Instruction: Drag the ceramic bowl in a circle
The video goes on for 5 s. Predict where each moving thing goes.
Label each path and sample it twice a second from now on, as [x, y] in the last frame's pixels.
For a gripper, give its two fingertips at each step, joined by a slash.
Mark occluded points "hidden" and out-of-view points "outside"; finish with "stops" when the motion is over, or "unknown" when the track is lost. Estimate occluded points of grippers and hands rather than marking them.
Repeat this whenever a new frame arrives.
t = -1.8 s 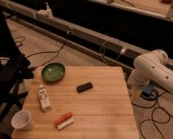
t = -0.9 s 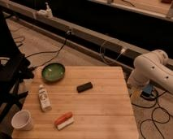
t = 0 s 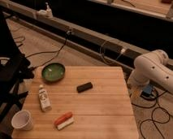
robot's right gripper: [133, 98]/[129, 82] [131, 96]/[128, 81] [119, 90]/[116, 75] [98, 83]/[95, 69] [95, 84]/[91, 69] [94, 81]/[91, 68] [84, 80]/[79, 68] [73, 79]/[67, 67] [65, 80]/[58, 69] [64, 83]/[57, 73] [62, 83]/[58, 77]

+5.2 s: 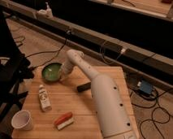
green ceramic bowl: [54, 73] [61, 72] [69, 71] [64, 70] [58, 73] [71, 76] [75, 71] [70, 74] [65, 76] [63, 76] [64, 73]
robot's right gripper: [62, 81]/[60, 78] [68, 79]/[68, 78] [77, 77]/[77, 76] [69, 76]/[69, 75] [66, 77]/[66, 76] [79, 80]/[79, 79] [82, 76]/[82, 75] [72, 75]/[72, 74] [68, 80]/[67, 80] [81, 82]/[80, 81] [79, 78]/[79, 77]

